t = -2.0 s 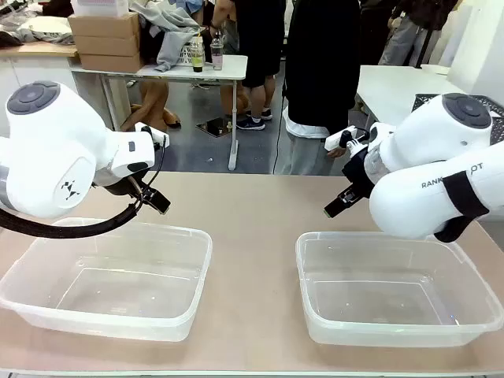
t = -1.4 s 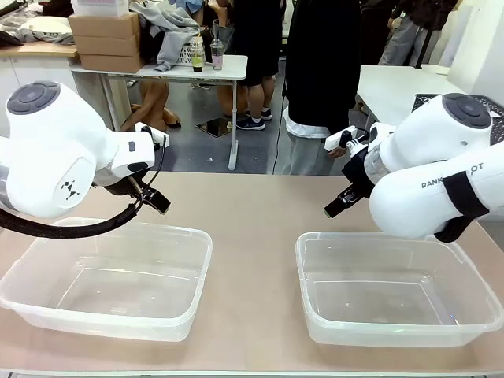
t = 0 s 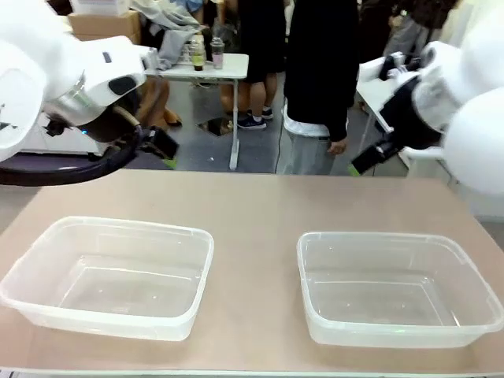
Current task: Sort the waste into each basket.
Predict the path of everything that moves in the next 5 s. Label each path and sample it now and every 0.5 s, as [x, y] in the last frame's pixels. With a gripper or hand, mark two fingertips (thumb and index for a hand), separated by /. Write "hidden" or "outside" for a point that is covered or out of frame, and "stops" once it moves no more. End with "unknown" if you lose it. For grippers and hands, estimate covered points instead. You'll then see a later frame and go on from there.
dark gray perforated basket: hidden hidden hidden [413, 178] [417, 193] stops
crushed red can: hidden hidden hidden [438, 181] [438, 201] [437, 200] [432, 195] [423, 184] [417, 178] [411, 175] [406, 172]
crushed red can: hidden hidden hidden [426, 172] [433, 194] [433, 194] [429, 189] [417, 183] [409, 182] stops
crushed black and silver can: hidden hidden hidden [383, 154] [390, 172] [390, 172] [389, 173] [387, 177] [386, 182] [387, 187] [389, 192]
clear plastic cup: hidden hidden hidden [399, 176] [402, 193] [402, 193] [402, 193] [401, 196] [408, 199] [428, 196] [447, 194]
hand on the left: outside outside outside [247, 167]/[244, 173] [254, 169]/[250, 175] outside outside [406, 170]/[404, 178] [416, 174]/[416, 184] [411, 177]/[403, 189] [406, 180]/[391, 193]
hand on the right: [329, 150]/[332, 156] [362, 141]/[371, 147] [396, 132]/[409, 138] [424, 142]/[440, 146] [436, 165]/[453, 165] [431, 172]/[449, 182] [419, 183]/[444, 202] [411, 169]/[440, 189] [407, 156]/[431, 179] [411, 164]/[425, 179] [414, 172]/[419, 178]
robot's left gripper: [172, 163]/[133, 151] [184, 169]/[147, 157] [126, 121]/[126, 146] [58, 87]/[71, 131] [61, 73]/[79, 121] [74, 132]/[74, 164] outside [15, 223]/outside [32, 236]/outside [35, 251]/outside [52, 260]/[22, 249]
robot's right gripper: [384, 154]/[351, 171] [380, 152]/[347, 167] [378, 136]/[362, 109] [422, 137]/[426, 90] [407, 138]/[404, 92] [372, 156]/[360, 113] [244, 250]/[206, 223] [243, 250]/[205, 223] [210, 288]/[163, 275] [220, 284]/[173, 276] [220, 291]/[176, 283]

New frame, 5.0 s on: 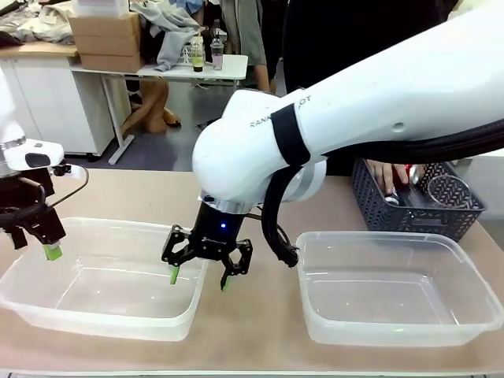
clear plastic tub: [109, 280] [109, 277] [109, 275] [109, 272] [120, 261] [134, 245] [161, 241] [229, 222] [254, 215] [252, 213] [252, 207]
crushed red can: [406, 172] [407, 172] [409, 172] [411, 172] [407, 174] [413, 186] [416, 185] [416, 179] stops
crushed red can: [411, 180] [414, 182] [418, 185] [421, 187] [415, 184] [420, 193] [421, 193] [419, 190] [417, 188] stops
crushed black and silver can: [389, 192] [389, 192] [388, 192] [387, 191] [383, 180] [392, 182] [395, 175] hidden hidden hidden hidden
clear plastic cup: [447, 194] [448, 195] [448, 197] [449, 198] [437, 200] stops
hand on the left: [406, 180]/[391, 193] [406, 181]/[391, 192] [407, 182]/[392, 192] [407, 183]/[393, 191] [405, 169]/[403, 181] [409, 169]/[413, 182] [413, 158]/[410, 167] outside [367, 151]/[360, 154] [374, 155]/[367, 160] [385, 160]/[379, 169]
hand on the right: [414, 172]/[419, 178] [416, 175]/[430, 182] [417, 178]/[441, 186] [419, 181]/[452, 191] [403, 166]/[415, 187] [399, 154]/[413, 179] [407, 155]/[421, 182] [415, 160]/[430, 184] [416, 162]/[425, 179] [411, 165]/[419, 177] [407, 169]/[418, 178]
robot's left gripper: [52, 260]/[22, 249] [51, 252]/[42, 250] [50, 250]/[42, 248] [49, 245]/[47, 245] [44, 247]/[41, 247] [56, 229]/[53, 229] [82, 219]/[79, 220] [163, 199]/[159, 199] [173, 188]/[170, 188] [180, 178]/[177, 178] [181, 181]/[178, 182]
robot's right gripper: [220, 291]/[176, 283] [208, 293]/[178, 288] [205, 291]/[198, 291] [207, 286]/[205, 286] [229, 264]/[227, 265] [247, 245]/[244, 246] [271, 238]/[268, 238] [343, 229]/[340, 228] [348, 226]/[346, 225] [345, 221]/[342, 220] [336, 213]/[333, 212]

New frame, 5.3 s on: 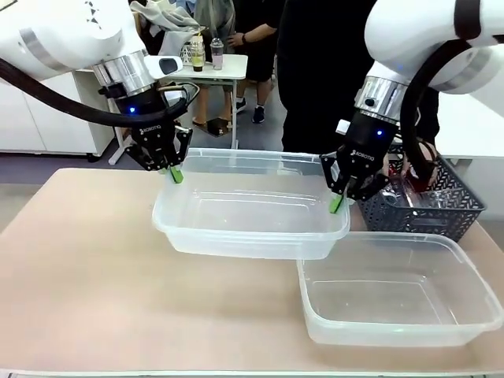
crushed red can: [414, 178] [410, 173] [406, 169] [319, 169] [246, 184] [226, 213] [210, 235] stops
crushed red can: [414, 186] [407, 183] [400, 180] [397, 179] [395, 178] [369, 146] [341, 127] [303, 162] [266, 198] [243, 219] [243, 219]
crushed black and silver can: [390, 188] [389, 187] [388, 185] [389, 187] [389, 189] [391, 186] [393, 184] hidden hidden hidden [264, 169]
hand on the left: [391, 164]/[387, 175] [398, 161]/[393, 174] [406, 159]/[399, 172] [325, 156]/[319, 171] [260, 160]/[254, 180] [311, 134]/[306, 155] [350, 113]/[346, 135] [342, 110]/[341, 139] [334, 107]/[335, 142] [302, 109]/[298, 145] [270, 147]/[257, 169]
hand on the right: [404, 172]/[418, 180] [406, 163]/[420, 172] [407, 154]/[421, 165] [394, 161]/[412, 177] [383, 167]/[406, 186] outside outside outside outside outside [414, 126]/[418, 135]

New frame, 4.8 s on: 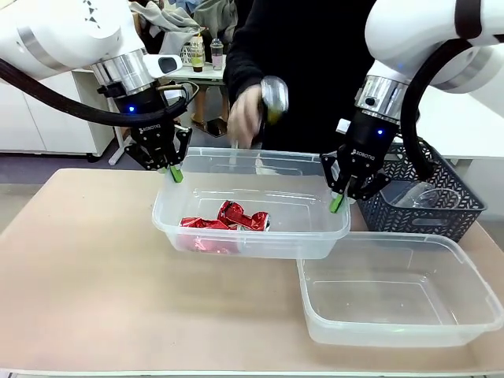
clear plastic tub: [251, 204] [251, 204] [251, 204] [249, 196] [244, 177] [242, 169] [241, 166] [243, 165] [245, 164] stops
crushed red can: [210, 235] [209, 235] [208, 234] [206, 226] [202, 207] [201, 197] [200, 194] [202, 193] [206, 191] stops
crushed red can: [243, 219] [244, 220] [245, 221] [242, 213] [237, 193] [237, 184] [235, 181] [237, 179] [240, 178] stops
crushed black and silver can: [270, 104] [266, 206] [274, 214] [271, 206] [264, 187] [263, 178] [261, 174] [263, 173] [265, 172] stops
hand on the left: [261, 114]/[247, 146] [264, 157]/[254, 168] [229, 137]/[232, 155] [195, 121]/[215, 161] [190, 118]/[213, 157] [191, 115]/[213, 159] [189, 114]/[212, 158] [192, 114]/[214, 157] [195, 114]/[218, 156] stops
hand on the right: outside [414, 126]/[418, 135] outside [319, 121]/[303, 163] [308, 121]/[287, 165] [303, 123]/[279, 162] [301, 122]/[275, 160] [301, 121]/[277, 159] [303, 120]/[280, 158] stops
robot's left gripper: [180, 181]/[177, 181] [180, 181]/[177, 181] [180, 181]/[177, 181] [180, 181]/[177, 182] [173, 150]/[170, 151] [174, 150]/[171, 151] [173, 147]/[170, 148] [176, 145]/[166, 148] [184, 127]/[153, 136] [180, 115]/[144, 124] [187, 119]/[151, 128]
robot's right gripper: [335, 213]/[333, 212] [335, 213]/[333, 212] [335, 213]/[333, 212] [335, 212]/[333, 212] [322, 181]/[319, 180] [315, 176]/[313, 176] [315, 175]/[313, 174] [318, 175]/[311, 173] [324, 150]/[308, 143] [353, 133]/[321, 118] [354, 142]/[319, 127]

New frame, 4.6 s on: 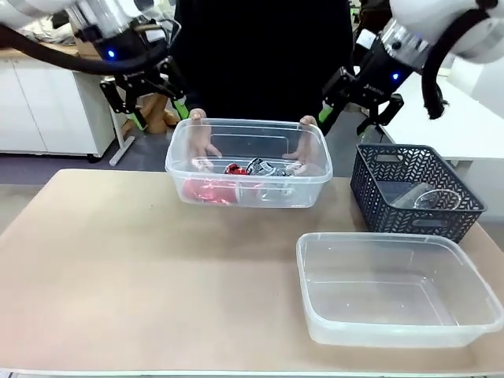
clear plastic tub: [249, 163] [246, 164] [245, 164] [243, 164] [239, 162] [228, 147] [165, 146] [92, 177] [80, 187] stops
crushed red can: [210, 190] [208, 190] [207, 191] [206, 191] [203, 189] [184, 162] hidden [98, 165] stops
crushed red can: [244, 176] [241, 177] [240, 177] [239, 177] [235, 175] [220, 156] hidden [94, 178] [93, 181] stops
crushed black and silver can: [269, 171] [267, 172] [265, 172] [264, 172] [260, 170] [244, 155] hidden [87, 197] stops
hand on the left: [199, 115]/[221, 155] [197, 115]/[219, 156] [196, 115]/[218, 156] [196, 116]/[218, 156] [191, 115]/[213, 155] outside outside [71, 154]/[61, 145] outside outside [339, 112]/[340, 124]
hand on the right: [306, 120]/[283, 157] [303, 120]/[281, 157] [302, 121]/[280, 157] [301, 121]/[279, 157] [295, 119]/[274, 155] [287, 113]/[268, 149] outside [290, 150]/[294, 156] [286, 144]/[290, 153] [283, 131]/[286, 142] [375, 143]/[395, 152]
robot's left gripper: [183, 116]/[145, 126] [187, 119]/[150, 128] [187, 118]/[150, 128] [187, 119]/[150, 128] [167, 141]/[124, 144] [183, 169]/[141, 166] [269, 212]/[220, 216] [302, 263]/[252, 264] [315, 284]/[266, 282] [327, 278]/[282, 283] [326, 273]/[282, 279]
robot's right gripper: [355, 134]/[321, 118] [354, 141]/[320, 126] [354, 139]/[320, 125] [355, 138]/[321, 124] [470, 140]/[426, 133] outside/[470, 161] outside/[473, 218] outside/[496, 237] outside/[488, 245] outside/[480, 276] outside/[473, 295]

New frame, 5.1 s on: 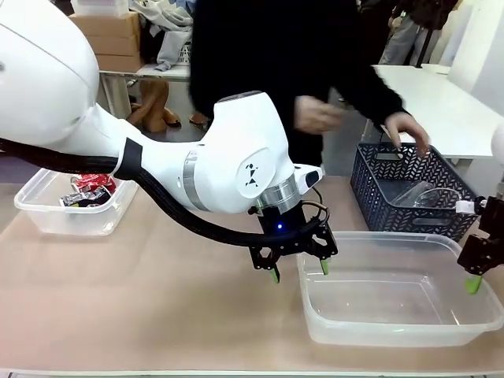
clear plastic tub: [395, 289] [395, 289] [395, 289] [392, 286] [338, 240] [306, 219] [283, 206] [269, 198] stops
clear plastic cup: [436, 202] [426, 198] [416, 194] [408, 168] hidden hidden hidden hidden hidden [282, 108] [267, 184]
clear plastic bottle: [411, 198] [406, 197] [401, 196] [403, 196] hidden hidden hidden [409, 195] [406, 193] stops
hand on the left: [339, 112]/[340, 124] [367, 139]/[364, 152] [395, 167]/[388, 180] [409, 163]/[399, 183] outside outside outside outside [358, 134]/[349, 147] [282, 92]/[276, 117] [261, 172]/[258, 187]
hand on the right: [398, 147]/[422, 155] [398, 166]/[430, 181] [399, 185]/[437, 206] [407, 182]/[435, 204] outside outside outside [400, 160]/[428, 190] [400, 151]/[412, 163] [394, 172]/[402, 189] [396, 170]/[414, 187]
robot's left gripper: [326, 273]/[282, 280] [317, 279]/[285, 283] [307, 283]/[298, 284] [301, 280]/[298, 281] [246, 237]/[243, 238] [185, 189]/[182, 190] [191, 190]/[188, 191] [187, 192]/[184, 192] stops
robot's right gripper: outside/[472, 293] [490, 297]/[477, 295] [486, 294]/[475, 292] [480, 294]/[476, 293] [439, 261]/[435, 260] [356, 205]/[353, 204] [353, 202]/[350, 201] stops

